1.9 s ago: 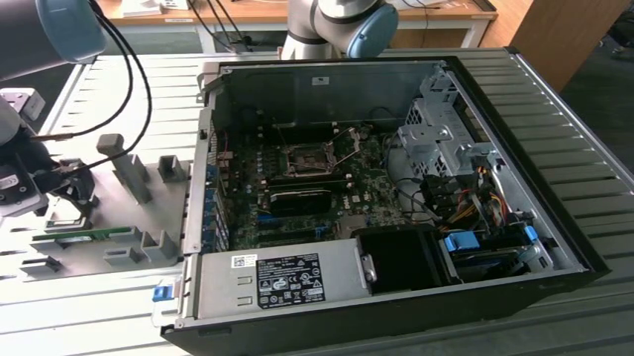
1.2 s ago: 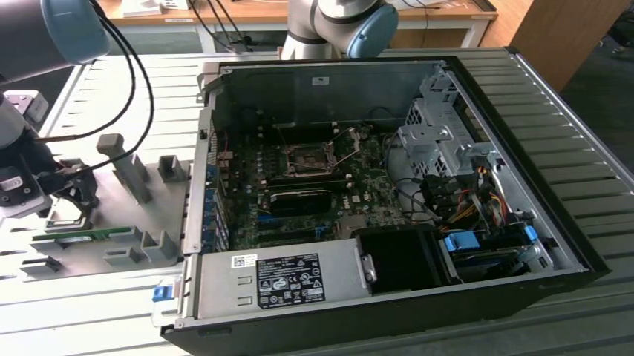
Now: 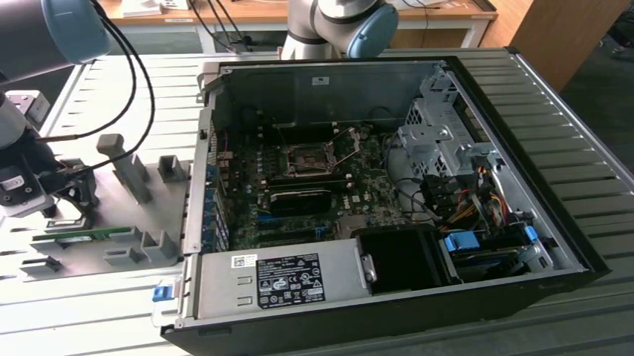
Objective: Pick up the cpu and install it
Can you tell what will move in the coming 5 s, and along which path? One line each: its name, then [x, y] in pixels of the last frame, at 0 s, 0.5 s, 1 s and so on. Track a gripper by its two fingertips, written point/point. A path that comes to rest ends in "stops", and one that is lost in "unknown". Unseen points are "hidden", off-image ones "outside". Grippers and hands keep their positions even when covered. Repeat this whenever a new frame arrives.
silver square CPU: [66, 212] [66, 212] [66, 211] [64, 209] [63, 206] [61, 204] [59, 201] [57, 200] stops
gripper: [91, 225]/[59, 227] [90, 225]/[60, 227] [90, 224]/[60, 227] [87, 222]/[57, 225] [86, 221]/[55, 223] [84, 219]/[54, 222] [82, 217]/[51, 220] stops

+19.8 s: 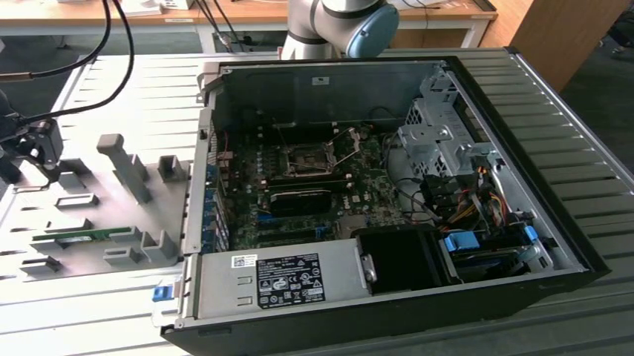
silver square CPU: [33, 177] [32, 176] [30, 175] [30, 174] [29, 173] [27, 172] [26, 171] [25, 169] [23, 167] stops
gripper: [58, 193]/[24, 196] [57, 192]/[23, 195] [57, 192]/[22, 194] [56, 191]/[21, 194] [55, 191]/[21, 193] [55, 190]/[20, 192] [53, 188]/[17, 190] [51, 186]/[15, 188] [49, 184]/[13, 187] stops

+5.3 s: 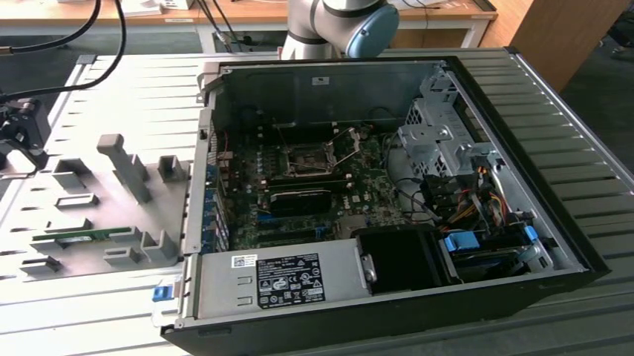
silver square CPU: [20, 163] [19, 162] [18, 161] [16, 160] [15, 158] [14, 157] [13, 156] [11, 155] stops
gripper: [46, 181]/[9, 183] [45, 180]/[8, 182] [43, 179]/[7, 181] [42, 178]/[5, 180] [41, 177]/[4, 179] [40, 175]/[3, 178] [39, 174]/[1, 177] [38, 173]/[0, 176] stops

